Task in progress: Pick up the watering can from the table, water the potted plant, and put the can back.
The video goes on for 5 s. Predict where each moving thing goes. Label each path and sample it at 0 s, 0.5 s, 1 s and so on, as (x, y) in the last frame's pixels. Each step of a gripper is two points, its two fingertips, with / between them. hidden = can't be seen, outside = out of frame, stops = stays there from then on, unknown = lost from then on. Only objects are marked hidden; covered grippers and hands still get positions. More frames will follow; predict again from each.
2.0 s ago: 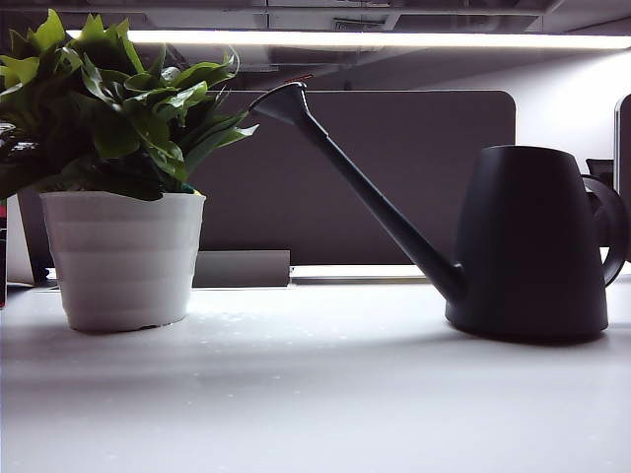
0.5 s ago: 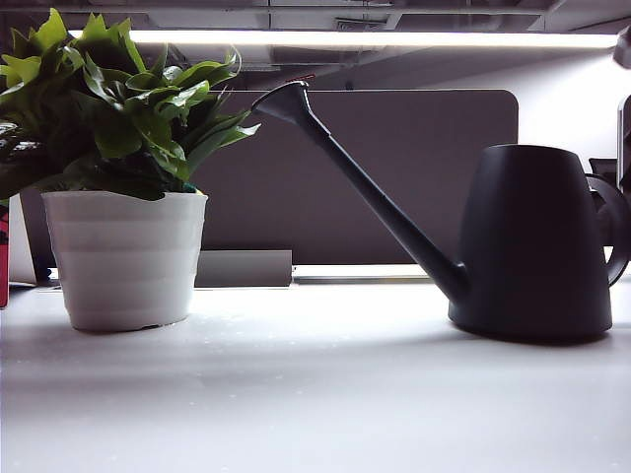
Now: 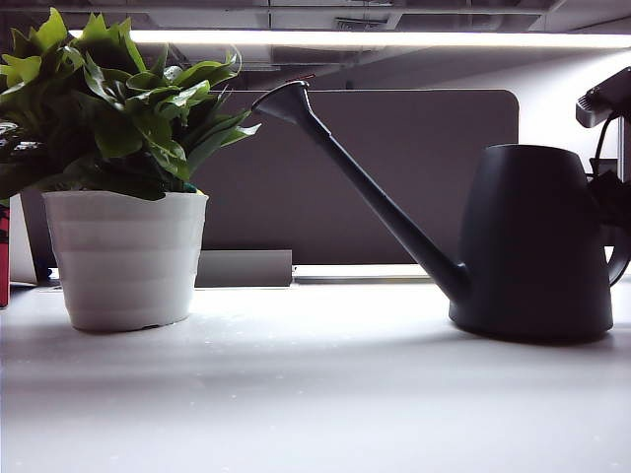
black watering can: (509, 239) (503, 238) (499, 233) (504, 219) (474, 215) (465, 101) (432, 19) (402, 34) (395, 76) (380, 90) (376, 85)
black sprinkler nozzle: (289, 107) (289, 104) (293, 96) (305, 76) (258, 73) hidden hidden hidden (193, 43) (179, 75) (179, 94)
robot's right gripper: (584, 220)/outside (574, 232)/outside (560, 200)/(611, 168) (573, 201)/(577, 198) (541, 194)/(544, 191) (560, 82)/(564, 79) outside outside (440, 12)/(442, 8) (421, 15)/(422, 11) outside

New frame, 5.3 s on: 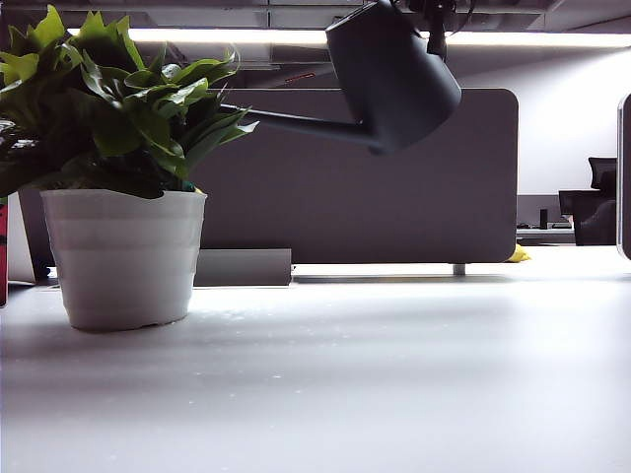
black watering can: (375, 83) (368, 67) (358, 64) (356, 66) (357, 69) (358, 67) (368, 25) (393, 6) (444, 23) (459, 123) (461, 213)
black sprinkler nozzle: (179, 103) (176, 98) (174, 105) (174, 111) (174, 116) (177, 96) (203, 18) hidden hidden hidden (260, 75)
robot's left gripper: outside (9, 7)/(9, 7) (9, 7)/(9, 7) (7, 9)/(7, 9) (6, 10)/(6, 10) (5, 7)/(5, 7) outside outside outside outside outside
robot's right gripper: outside outside outside outside outside outside outside outside outside (549, 118)/(554, 115) (545, 186)/(549, 183)

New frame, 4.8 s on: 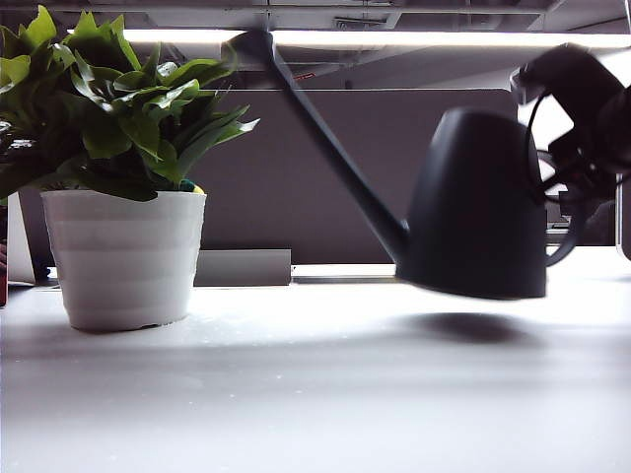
black watering can: (456, 198) (464, 216) (469, 221) (474, 226) (477, 231) (480, 236) (483, 240) stops
black sprinkler nozzle: (257, 54) (262, 81) (266, 91) (269, 101) hidden hidden hidden (20, 372) (90, 359) (114, 358) (82, 358)
robot's left gripper: outside outside outside outside outside outside outside outside outside outside (51, 93)/(51, 93)
robot's right gripper: (544, 169)/(549, 167) (535, 177)/(540, 174) (555, 195)/(560, 192) (560, 187)/(564, 184) (557, 181)/(577, 167) (543, 193)/(586, 170) (552, 244)/(594, 221) (603, 191)/outside outside outside outside

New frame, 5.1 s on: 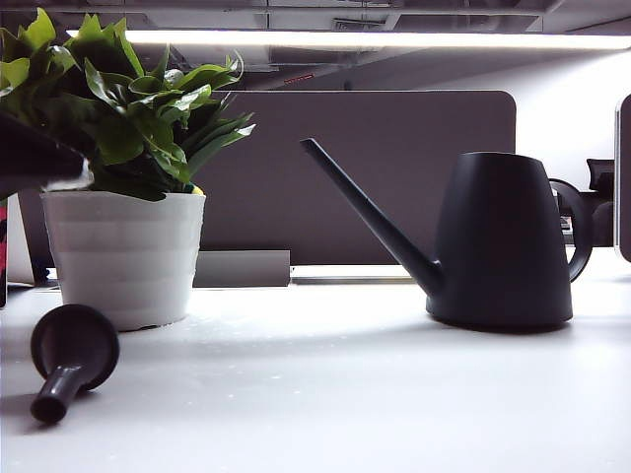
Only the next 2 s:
black sprinkler nozzle: (73, 359) (23, 373) (0, 387) (14, 372) (3, 385)
robot's left gripper: (57, 139)/(57, 139) (60, 150)/(60, 150) (23, 159)/(23, 159) outside outside

